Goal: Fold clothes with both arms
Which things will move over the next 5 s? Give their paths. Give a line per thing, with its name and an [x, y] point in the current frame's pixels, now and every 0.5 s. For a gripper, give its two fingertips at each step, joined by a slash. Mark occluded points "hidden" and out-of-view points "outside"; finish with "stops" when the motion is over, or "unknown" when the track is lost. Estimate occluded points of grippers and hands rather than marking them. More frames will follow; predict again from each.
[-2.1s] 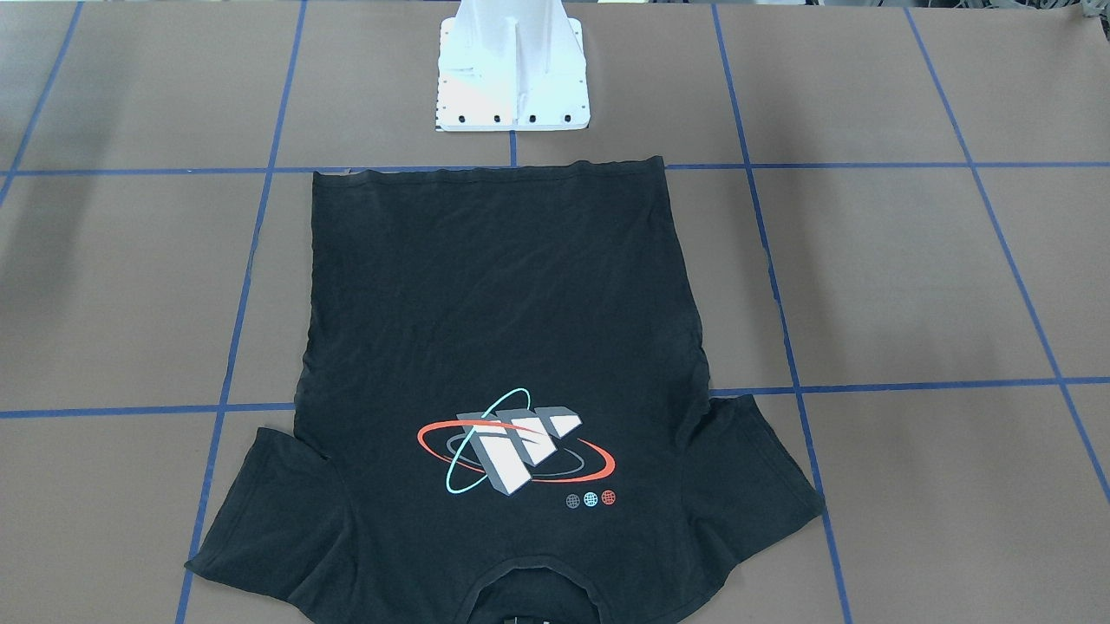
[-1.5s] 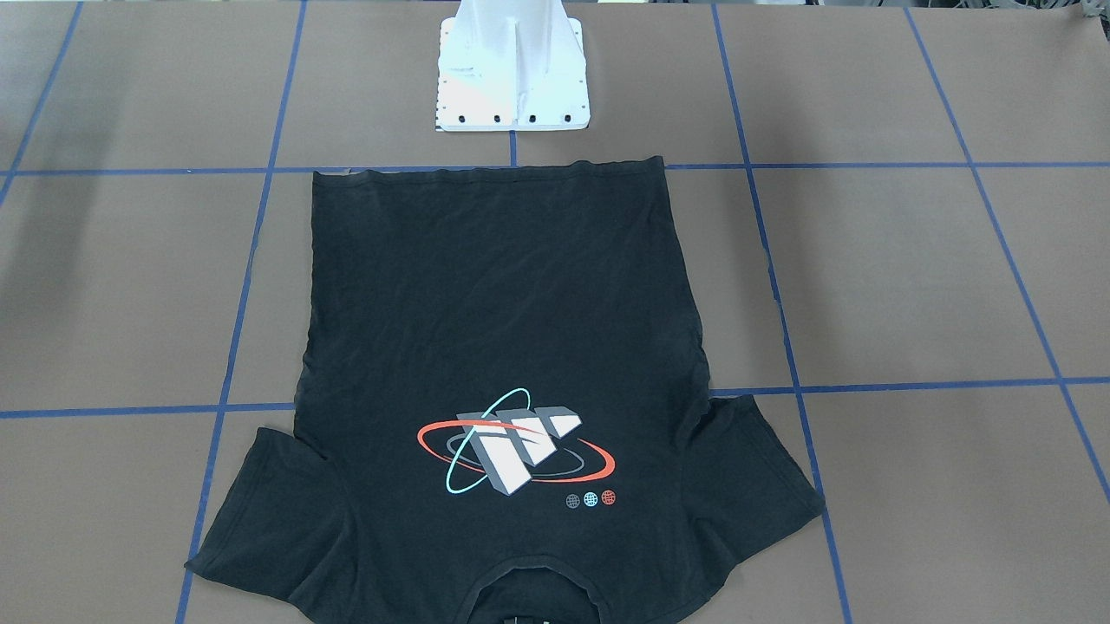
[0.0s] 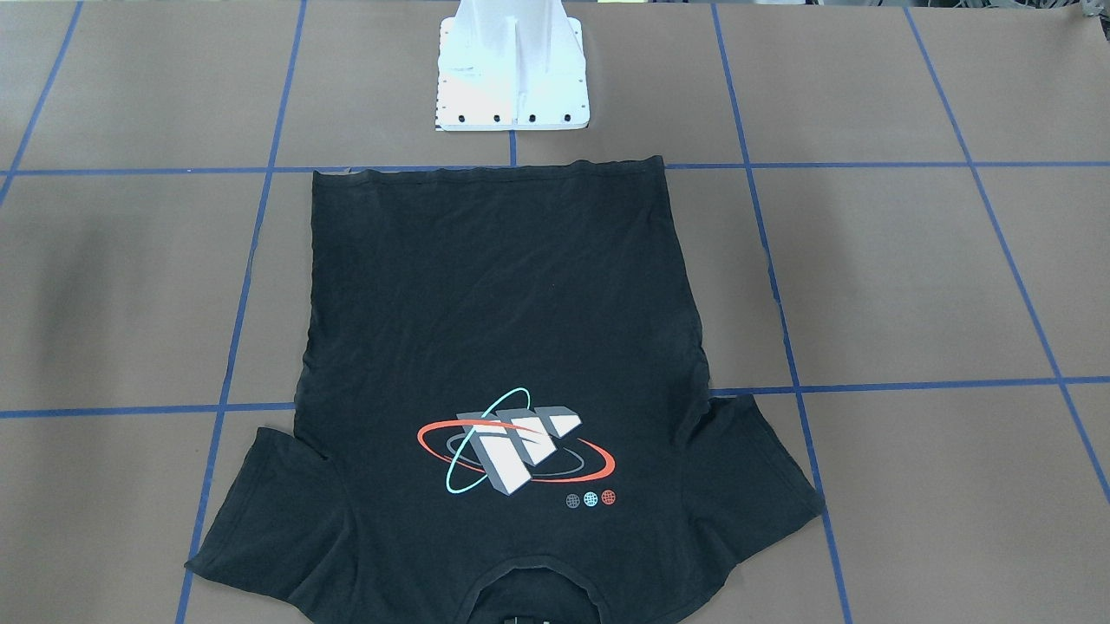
robot's left gripper: outside outside stops
robot's right gripper: outside [123, 508]/[35, 524] [180, 541]/[102, 554] [216, 546]/[148, 559] [214, 556]/[161, 568] [214, 562]/[174, 572] [220, 562]/[185, 570] [200, 565]/[198, 565] [215, 543]/[215, 543] [359, 501]/[358, 501] [431, 489]/[430, 489]

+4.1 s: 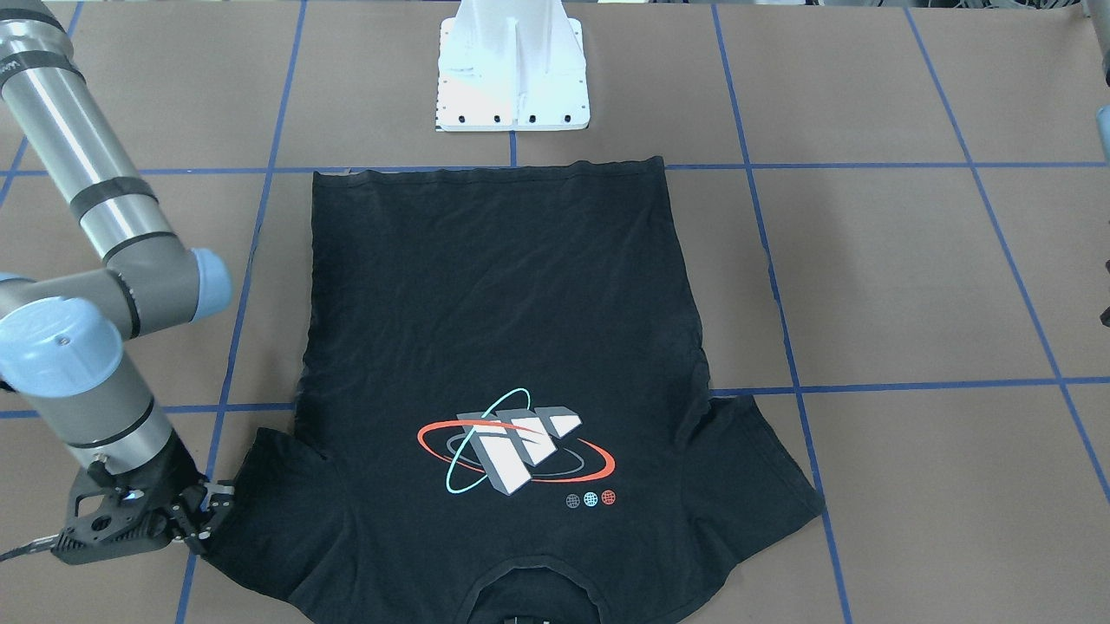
robot's left gripper: outside/[1106, 326] outside/[1105, 326] outside/[1105, 326] outside/[1099, 329] [1103, 404]/[1016, 371] [926, 471]/[852, 452] [875, 514]/[808, 504] [850, 516]/[803, 509] [829, 510]/[796, 505] [813, 508]/[811, 508] [794, 505]/[793, 505]
robot's right gripper: [243, 532]/[243, 533] [391, 494]/[390, 494] [437, 489]/[437, 489] [458, 491]/[426, 485] [407, 489]/[328, 480] [240, 464]/[149, 468] [127, 429]/[39, 444] [114, 425]/[27, 440] stops

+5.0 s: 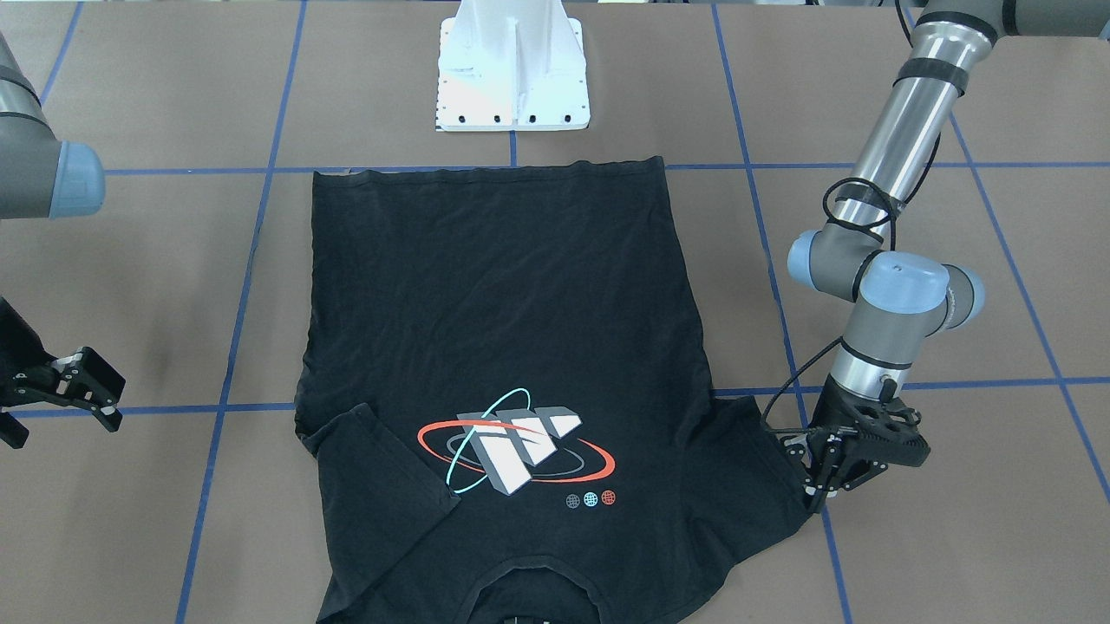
robot's left gripper: [797, 506]/[796, 506] [756, 481]/[755, 481] [667, 478]/[666, 478] [635, 499]/[634, 499] [642, 496]/[622, 497] [687, 419]/[614, 409] [712, 292]/[643, 271] [690, 209]/[631, 191] [676, 157]/[624, 146] [679, 159]/[631, 154] [678, 167]/[637, 164]
robot's right gripper: [117, 427]/[30, 442] [117, 427]/[30, 442] [118, 427]/[31, 442] [122, 427]/[36, 441] [128, 425]/[43, 439] [174, 395]/[95, 406] [227, 286]/[157, 295] [274, 199]/[211, 204] [293, 172]/[233, 176] stops

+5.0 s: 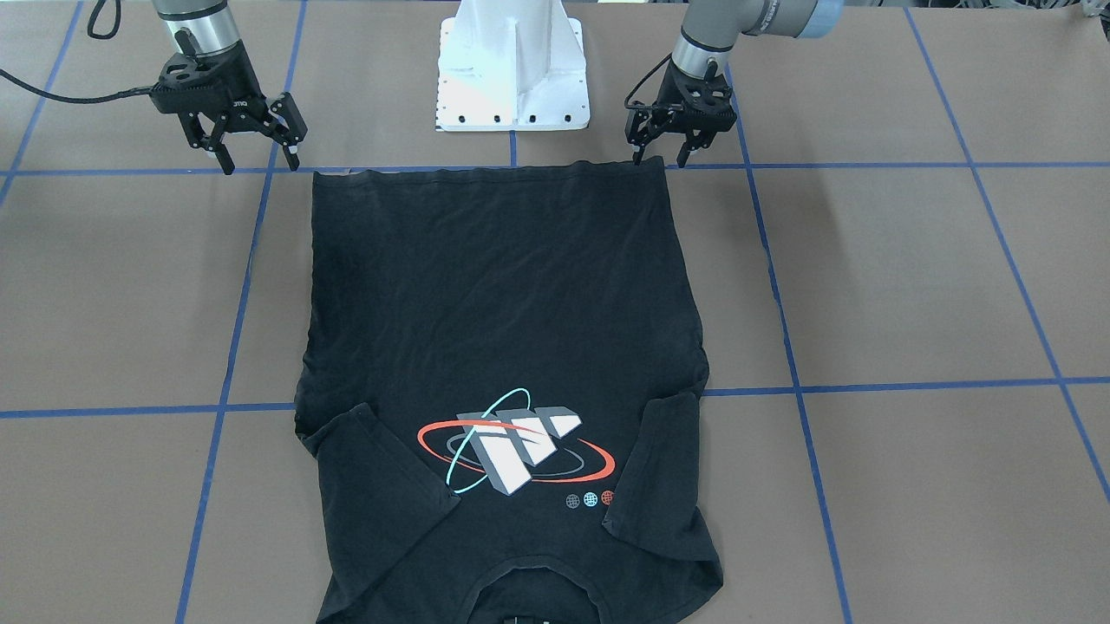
black T-shirt: [506, 400] [506, 400] [506, 400] [506, 400] [506, 400] [506, 400] [506, 400] [506, 400] [506, 400] [506, 399] [506, 370]
robot's left gripper: [678, 166]/[637, 163] [670, 168]/[635, 165] [666, 169]/[637, 167] [651, 167]/[649, 167] [648, 163]/[646, 163] [649, 162]/[647, 162] [650, 164]/[649, 164] [651, 164]/[649, 164] [650, 163]/[648, 163] [649, 161]/[647, 160] [643, 104]/[641, 103]
robot's right gripper: [295, 171]/[235, 174] [296, 170]/[236, 173] [296, 169]/[236, 173] [296, 168]/[236, 172] [300, 166]/[241, 168] [315, 165]/[262, 166] [329, 173]/[294, 174] [333, 177]/[304, 178] [324, 179]/[314, 179] [321, 177]/[321, 178] [314, 142]/[314, 142]

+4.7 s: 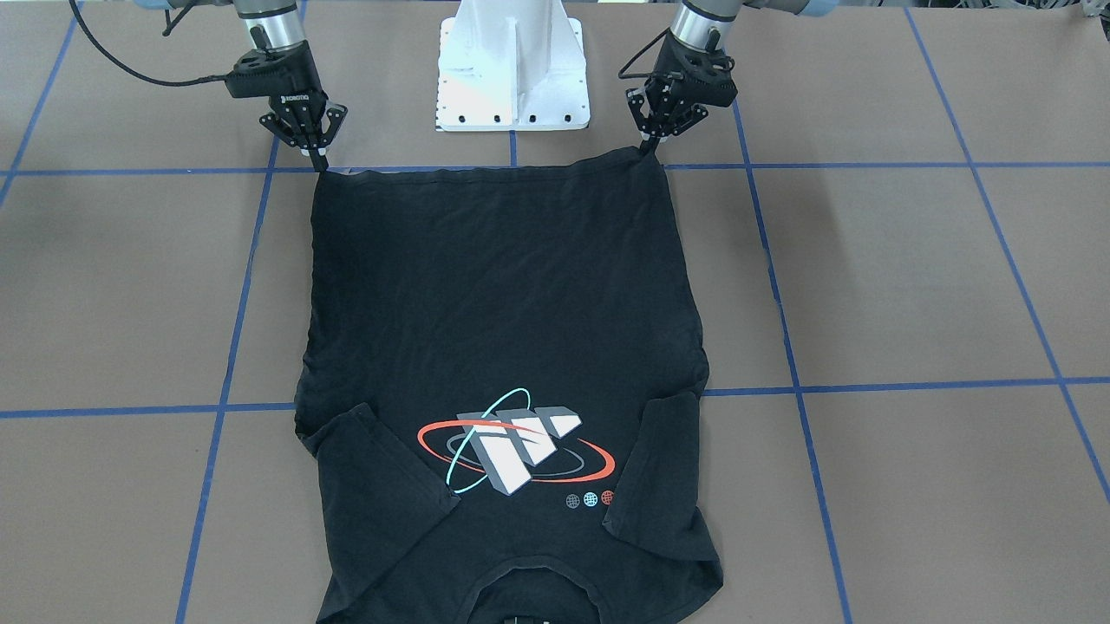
black T-shirt: [506, 399] [506, 355] [506, 311] [506, 267] [509, 297] [512, 331] [515, 364] [514, 369] [514, 373] stops
robot's left gripper: [646, 154]/[644, 153] [647, 70]/[644, 70] [660, 28]/[658, 27] [665, 65]/[663, 64] [671, 144]/[669, 144] [692, 204]/[689, 203] [701, 247]/[698, 246] [718, 342]/[715, 342] [734, 415]/[732, 415] [738, 431]/[735, 431] [744, 433]/[733, 432]
robot's right gripper: [324, 171]/[323, 171] [305, 114]/[304, 114] [312, 10]/[311, 11] [306, 38]/[305, 39] [320, 164]/[319, 164] [296, 239]/[296, 239] [289, 307]/[289, 307] [290, 363]/[290, 363] [277, 396]/[277, 396] [276, 424]/[276, 424] [284, 431]/[262, 425]

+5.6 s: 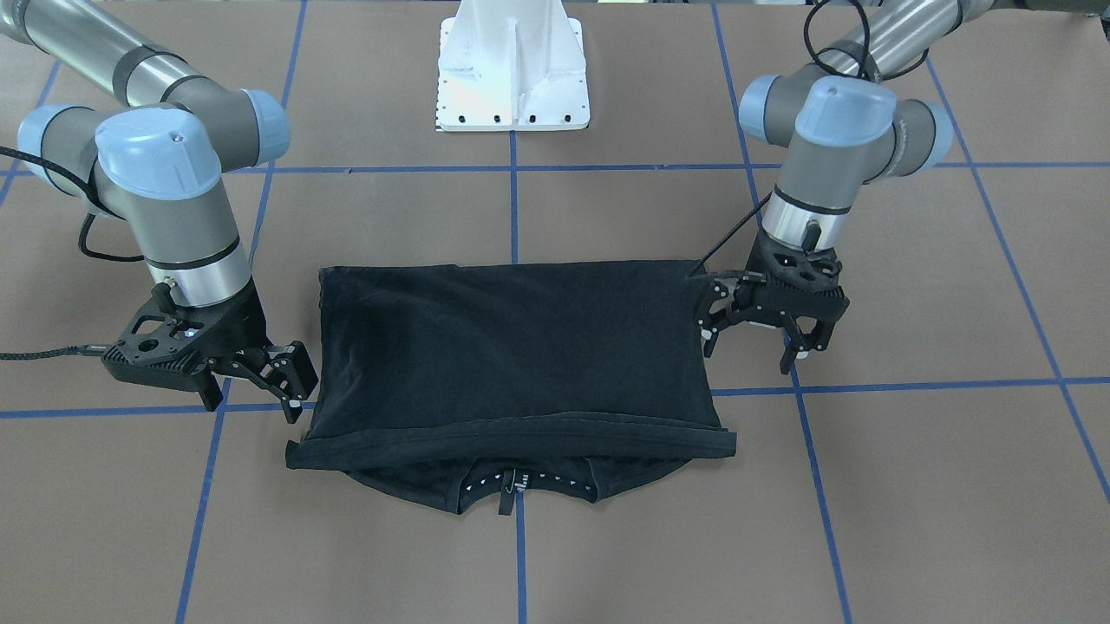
black T-shirt: [517, 380] [517, 380] [517, 380] [517, 380] [517, 380] [517, 380] [517, 380] [520, 378] [558, 393] [621, 421] [678, 445]
robot's left gripper: [778, 375]/[711, 360] [728, 309]/[670, 289] [704, 288]/[652, 270] [704, 290]/[657, 275] [703, 289]/[674, 280] [715, 283]/[687, 274] [703, 278]/[689, 273] [690, 266]/[689, 265] [745, 296]/[744, 296] [865, 434]/[864, 434] [916, 544]/[907, 542]
robot's right gripper: [295, 419]/[221, 408] [302, 407]/[228, 398] [302, 406]/[229, 397] [303, 406]/[229, 397] [303, 406]/[230, 397] [306, 406]/[232, 397] [307, 406]/[233, 397] [310, 405]/[237, 395] [319, 400]/[246, 391] [327, 396]/[255, 388] [344, 389]/[273, 382]

